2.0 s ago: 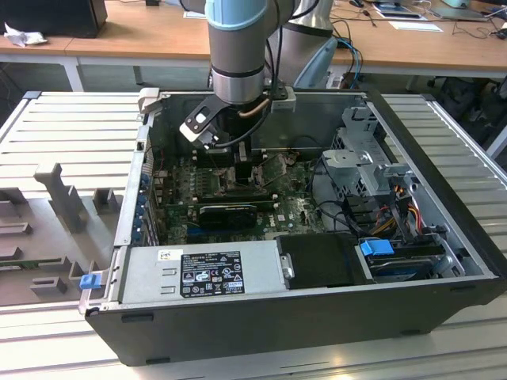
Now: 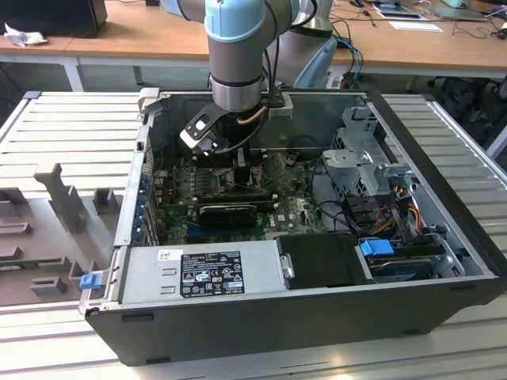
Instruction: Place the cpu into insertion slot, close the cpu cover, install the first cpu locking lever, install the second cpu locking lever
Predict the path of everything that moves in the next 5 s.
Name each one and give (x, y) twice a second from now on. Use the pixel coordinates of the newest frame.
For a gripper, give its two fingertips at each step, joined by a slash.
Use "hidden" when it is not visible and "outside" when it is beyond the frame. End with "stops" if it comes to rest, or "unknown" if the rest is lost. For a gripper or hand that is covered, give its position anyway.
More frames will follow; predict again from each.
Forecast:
gripper: (241, 189)/(239, 173) (241, 189)/(239, 173) (241, 189)/(239, 171) (241, 187)/(239, 169) (241, 184)/(239, 167) (240, 176)/(240, 174) (240, 174)/(240, 174) (240, 173)/(240, 173) (242, 173)/(242, 172) stops

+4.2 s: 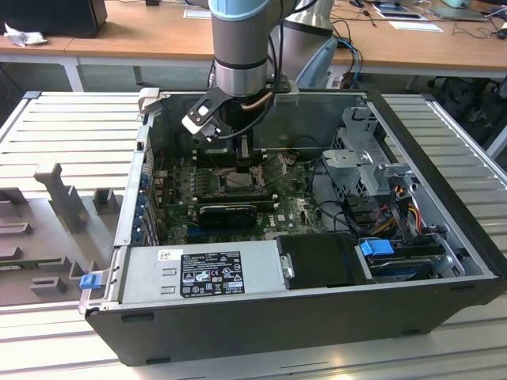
gripper: (243, 173)/(243, 172) (243, 171)/(243, 171) (243, 169)/(243, 168) (245, 166)/(245, 166) (246, 163)/(246, 163) (248, 162)/(248, 162) (253, 161)/(253, 161) (260, 161)/(260, 161) stops

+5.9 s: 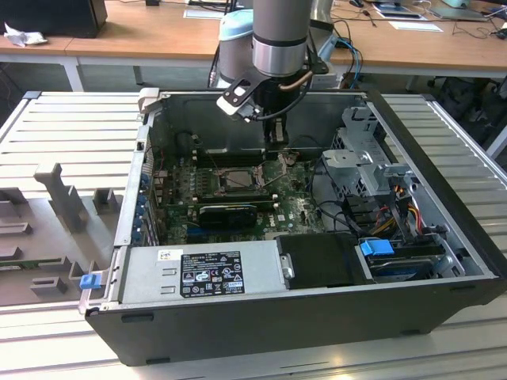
gripper: (271, 160)/(271, 160) (277, 160)/(277, 159) (282, 160)/(282, 159) (284, 160)/(284, 159) (286, 159)/(286, 159) (289, 159)/(289, 159) (294, 160)/(294, 160) (295, 163)/(295, 163) (293, 165)/(293, 165) stops

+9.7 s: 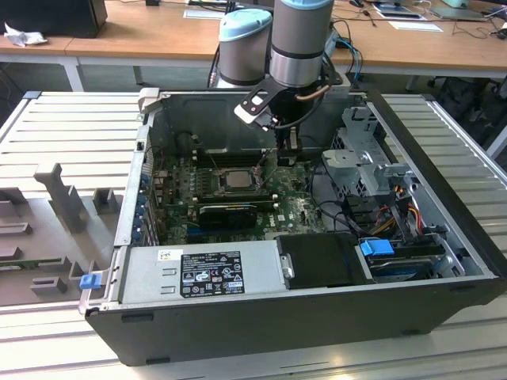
metal CPU socket cover: (266, 168) (266, 167) (265, 167) (263, 166) (262, 166) (260, 166) (255, 168) (250, 169) (245, 170) (240, 177) (239, 179)
gripper: (282, 165)/(282, 165) (281, 165)/(281, 165) (280, 166)/(280, 165) (279, 166)/(278, 165) (278, 166)/(277, 165) (277, 166)/(277, 165) (276, 165)/(276, 165) (270, 165)/(270, 165) (261, 166)/(261, 165) (258, 169)/(258, 169) (253, 170)/(253, 170)

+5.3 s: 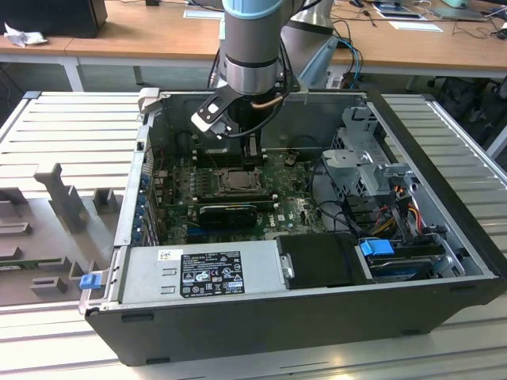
gripper: (249, 170)/(249, 170) (244, 171)/(244, 170) (241, 171)/(241, 170) (239, 171)/(239, 170) (239, 170)/(239, 170) (239, 169)/(239, 169) (239, 168)/(239, 167) (239, 166)/(239, 166) stops

